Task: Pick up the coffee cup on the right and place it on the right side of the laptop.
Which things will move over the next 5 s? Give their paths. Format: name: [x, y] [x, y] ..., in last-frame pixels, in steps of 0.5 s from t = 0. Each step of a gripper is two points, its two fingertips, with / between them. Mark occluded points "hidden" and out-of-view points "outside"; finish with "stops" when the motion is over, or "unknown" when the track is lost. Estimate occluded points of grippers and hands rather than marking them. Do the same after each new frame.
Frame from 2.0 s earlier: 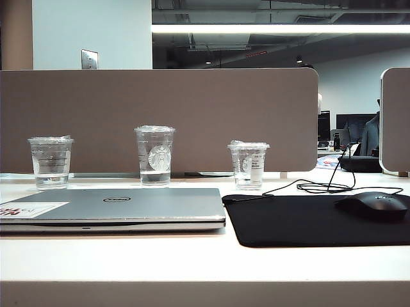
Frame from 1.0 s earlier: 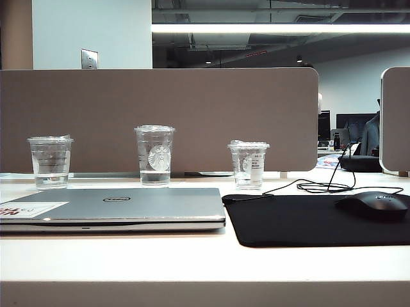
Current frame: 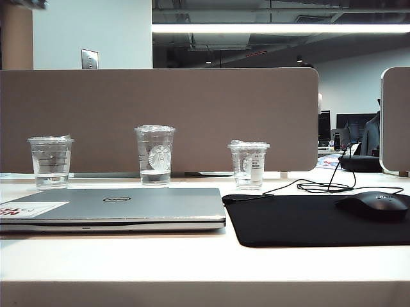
robot's left gripper: [26, 1]/[26, 1] [57, 13]/[57, 13] [59, 10]/[59, 10] [61, 6]/[61, 6] [66, 3]/[66, 3] stops
robot's right gripper: outside [372, 57]/[372, 57] [306, 100]/[346, 105] [272, 125]/[305, 129] [253, 144]/[283, 146] [248, 156]/[276, 158] [242, 162]/[269, 164] [237, 168]/[263, 169] [232, 170]/[258, 170] [231, 164]/[257, 164] [237, 163]/[252, 164]

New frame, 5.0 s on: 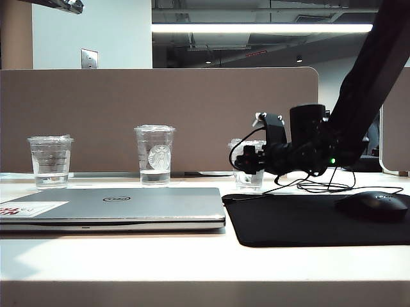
small clear lidded cup with label: [249, 164] [252, 106] [264, 103] [276, 104] [278, 133] [279, 162] [275, 170] [276, 172] [279, 172] [280, 176] [280, 176]
robot's right gripper: [237, 162]/[252, 163] [241, 105]/[255, 108] [246, 81]/[261, 85] [261, 104]/[278, 108] [263, 131]/[280, 136] [262, 162]/[280, 165] [258, 169]/[276, 173] [253, 171]/[283, 177] [256, 171]/[287, 178] [256, 176]/[289, 181] [260, 185]/[294, 186]

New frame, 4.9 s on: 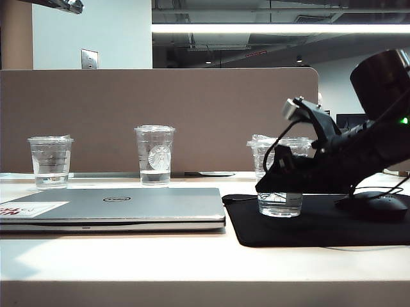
robot's right gripper: [260, 188]/[293, 189] [269, 169]/[303, 171] [289, 159]/[326, 159] [339, 117]/[340, 117] [376, 47]/[376, 47] outside outside outside outside stops

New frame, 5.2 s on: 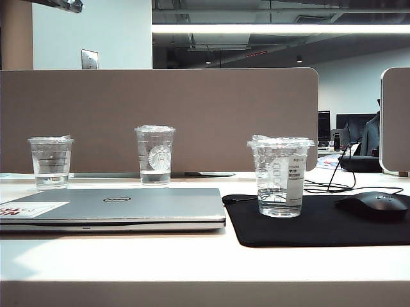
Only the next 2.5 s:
robot's left gripper: [65, 1]/[65, 1] outside outside outside outside outside

